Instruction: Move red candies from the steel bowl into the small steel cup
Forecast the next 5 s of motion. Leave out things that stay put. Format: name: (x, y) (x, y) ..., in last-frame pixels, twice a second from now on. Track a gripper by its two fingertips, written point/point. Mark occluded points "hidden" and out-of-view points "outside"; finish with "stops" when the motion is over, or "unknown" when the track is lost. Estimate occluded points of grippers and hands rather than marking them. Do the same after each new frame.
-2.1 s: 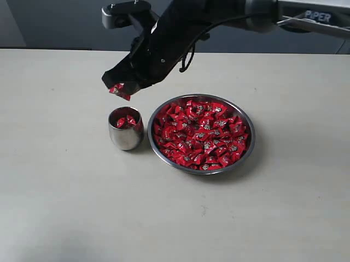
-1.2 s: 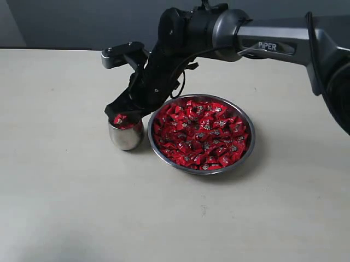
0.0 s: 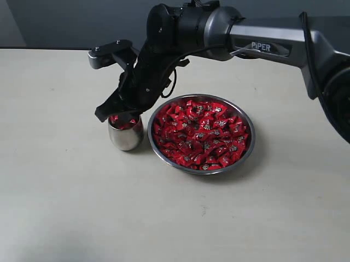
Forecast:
robot's right gripper: (118, 122)/(119, 122) (117, 127)/(122, 124) (111, 122)/(126, 114) (163, 67)/(178, 61) (204, 97)/(219, 94) (222, 111)/(231, 110) (208, 107)/(223, 109) (195, 95)/(211, 98) (206, 109)/(222, 112) (209, 114)/(225, 117) (217, 115)/(233, 117)

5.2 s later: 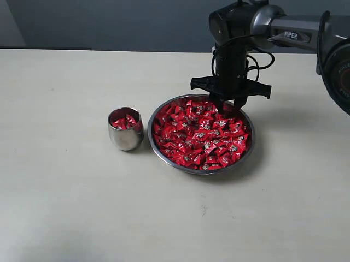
red wrapped candy: (222, 108) (222, 107) (217, 100) (212, 91) (179, 99) (146, 107) (120, 114) (119, 117) (119, 117) (120, 115) (120, 113)
robot's right gripper: (219, 114)/(234, 116) (215, 114)/(224, 116) (224, 116)/(224, 116) (209, 90)/(209, 90) (135, 70)/(135, 70) (116, 103)/(116, 103) (114, 110)/(114, 110) (114, 116)/(114, 116) (109, 116)/(109, 116) (102, 121)/(114, 114) (92, 92)/(106, 86)

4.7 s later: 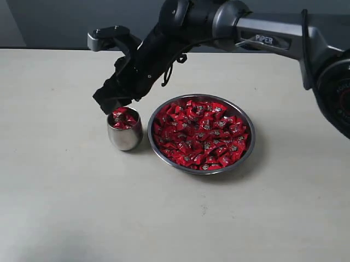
red wrapped candy: (237, 129) (237, 129) (237, 129) (237, 129) (237, 129) (236, 131) (236, 135) (236, 135) (235, 135) (233, 115) (185, 104)
robot's right gripper: (99, 113)/(112, 106) (100, 85)/(114, 78) (174, 45)/(189, 42) (220, 94)/(234, 91) (224, 122)/(236, 121) (225, 133)/(237, 131) (225, 141)/(237, 138) (225, 142)/(237, 139) (227, 141)/(235, 139) (225, 116)/(234, 114) (177, 107)/(185, 104)

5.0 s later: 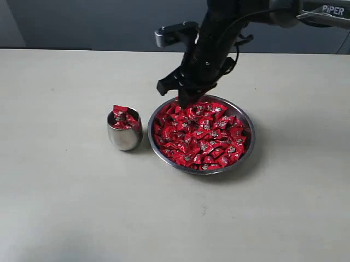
red wrapped candy: (185, 104) (126, 103) (125, 116) stops
red wrapped candy: (206, 147) (206, 147) (206, 147) (206, 147) (206, 147) (206, 147) (206, 147) (205, 147) (205, 147) (204, 147) (209, 140)
robot's right gripper: (177, 107)/(185, 104) (119, 108)/(128, 104) (116, 117)/(124, 112) (116, 117)/(124, 112) (114, 117)/(127, 110) (126, 93)/(138, 86) (211, 101)/(223, 97) (196, 128)/(209, 125) (199, 145)/(211, 142) (194, 150)/(205, 145) (201, 141)/(207, 138)

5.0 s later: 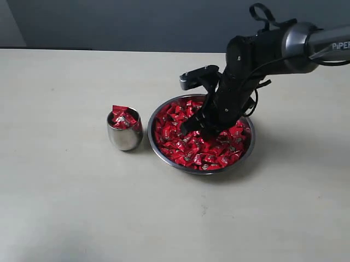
red wrapped candy: (209, 140) (207, 111) (133, 97) (131, 111) (129, 117) (127, 118) stops
robot's right gripper: (201, 141)/(207, 138) (199, 112)/(206, 110) (124, 95)/(131, 93) (123, 116)/(129, 112) (118, 118)/(124, 114) (117, 117)/(123, 113) (114, 117)/(125, 110) (105, 92)/(118, 85) (130, 79)/(143, 74) (195, 77)/(208, 74) (217, 91)/(230, 89)

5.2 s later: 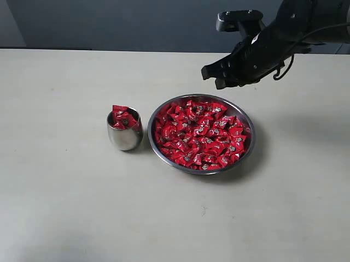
red wrapped candy: (191, 106) (191, 106) (191, 106) (191, 106) (191, 108) (191, 108) (191, 112) (190, 101) (165, 96) (136, 97) (123, 97)
robot's right gripper: (214, 86)/(227, 85) (200, 82)/(213, 81) (183, 95)/(194, 94) (184, 97)/(190, 95) (184, 104)/(191, 102) (184, 103)/(191, 101) (184, 109)/(190, 107) (185, 100)/(185, 100) (166, 85)/(166, 85) (124, 86)/(124, 86) (116, 103)/(117, 102)

